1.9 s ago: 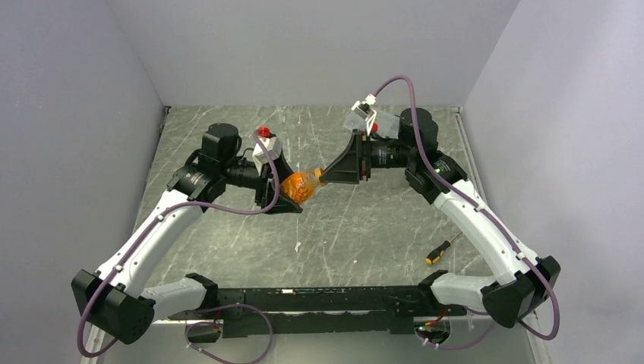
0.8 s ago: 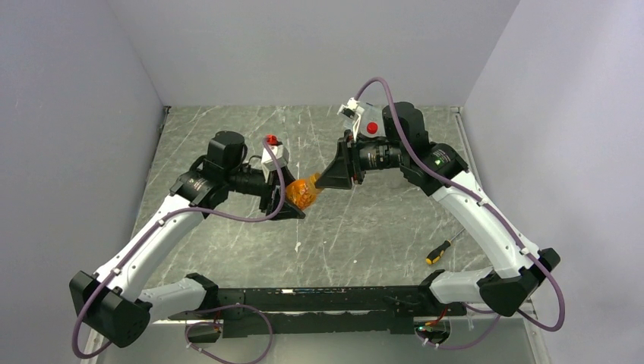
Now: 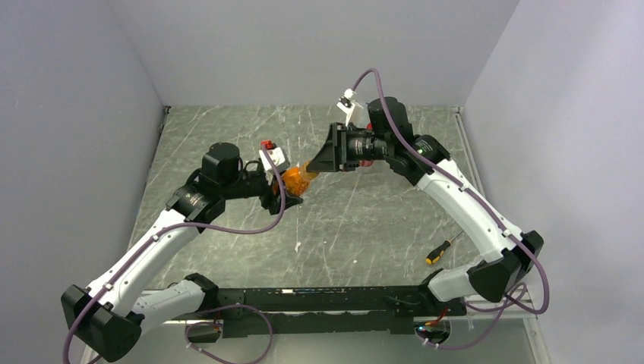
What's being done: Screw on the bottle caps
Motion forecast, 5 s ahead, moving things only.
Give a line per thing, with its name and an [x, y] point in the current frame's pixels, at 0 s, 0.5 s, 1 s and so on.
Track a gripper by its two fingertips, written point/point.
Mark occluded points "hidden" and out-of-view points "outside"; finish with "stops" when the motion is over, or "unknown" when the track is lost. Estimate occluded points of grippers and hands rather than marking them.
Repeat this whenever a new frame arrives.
orange juice bottle: [296, 180] [299, 174] [304, 179] [310, 196] [311, 201] [310, 203] [306, 191] [301, 176] [302, 181] [307, 199] [309, 209]
robot's left gripper: [295, 179]/[302, 198] [290, 168]/[301, 188] [301, 166]/[311, 186] [315, 199]/[314, 219] [316, 207]/[311, 226] [316, 209]/[311, 227] [315, 203]/[312, 222] [301, 175]/[309, 195] [298, 166]/[308, 186] [314, 207]/[309, 227] [314, 217]/[306, 235]
robot's right gripper: [307, 169]/[314, 169] [305, 158]/[313, 163] [309, 150]/[334, 158] [337, 186]/[350, 166] [327, 198]/[335, 176] [319, 200]/[324, 183] [318, 191]/[323, 182] [307, 163]/[316, 162] [303, 155]/[328, 157] [338, 195]/[352, 172] [326, 208]/[333, 185]

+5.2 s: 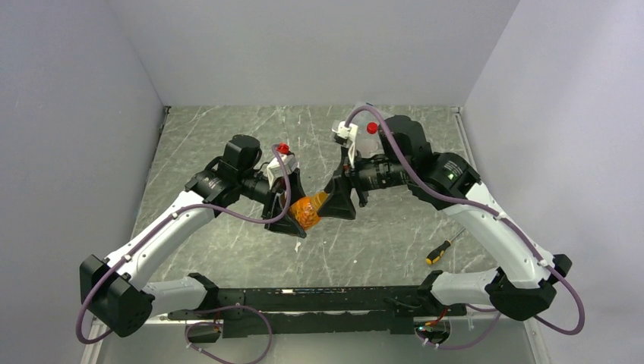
orange juice bottle: [310, 209] [309, 207] [303, 188] [305, 172] [315, 199] [317, 207] [315, 203] [312, 196] [309, 189] [311, 185] [314, 184]
robot's left gripper: [315, 218]/[306, 234] [315, 214]/[308, 231] [302, 182]/[308, 202] [300, 168]/[309, 189] [319, 204]/[316, 225] [321, 214]/[315, 232] [321, 215]/[314, 233] [312, 200]/[313, 221] [313, 187]/[316, 208] [314, 183]/[317, 205] [311, 179]/[318, 207]
robot's right gripper: [318, 211]/[324, 190] [316, 203]/[321, 193] [303, 172]/[312, 169] [295, 161]/[321, 161] [330, 187]/[345, 171] [326, 206]/[336, 190] [324, 203]/[329, 196] [315, 193]/[324, 187] [310, 188]/[323, 184] [316, 184]/[327, 181] [318, 182]/[329, 179]

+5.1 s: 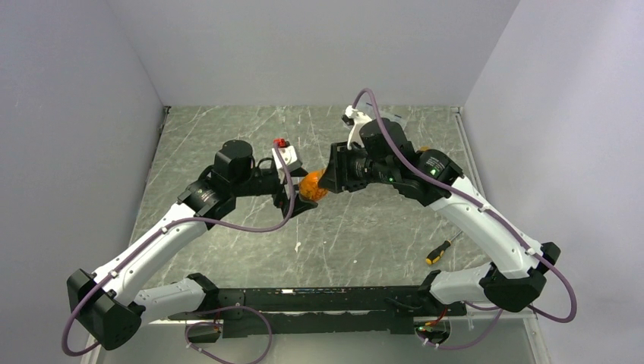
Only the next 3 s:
orange juice bottle: [315, 184] [336, 194] [350, 193] stops
robot's left gripper: [308, 175]/[317, 204] [281, 163]/[303, 184] [270, 161]/[295, 178] [269, 161]/[295, 177] [269, 161]/[295, 178] [266, 158]/[294, 172] [252, 150]/[283, 158]
robot's right gripper: [321, 182]/[333, 179] [339, 192]/[352, 189] [351, 185]/[363, 184] [350, 189]/[361, 187] [343, 189]/[366, 186] [336, 164]/[367, 162] [352, 142]/[384, 142]

